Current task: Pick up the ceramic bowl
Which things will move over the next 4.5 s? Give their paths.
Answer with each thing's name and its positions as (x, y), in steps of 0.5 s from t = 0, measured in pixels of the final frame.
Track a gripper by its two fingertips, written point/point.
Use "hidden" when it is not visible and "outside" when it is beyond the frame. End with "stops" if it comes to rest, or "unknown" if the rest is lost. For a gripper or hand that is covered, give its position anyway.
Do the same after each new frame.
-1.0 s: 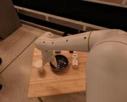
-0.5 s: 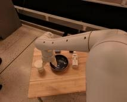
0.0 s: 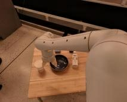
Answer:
robot's right gripper: (44, 67)/(57, 66) (44, 67)/(57, 66) (44, 67)/(57, 66) (42, 62)/(55, 60) (42, 60)/(54, 58) (48, 61)/(59, 59) (48, 58)/(58, 56) (49, 59)/(59, 58) (47, 60)/(57, 59) (46, 61)/(56, 61)

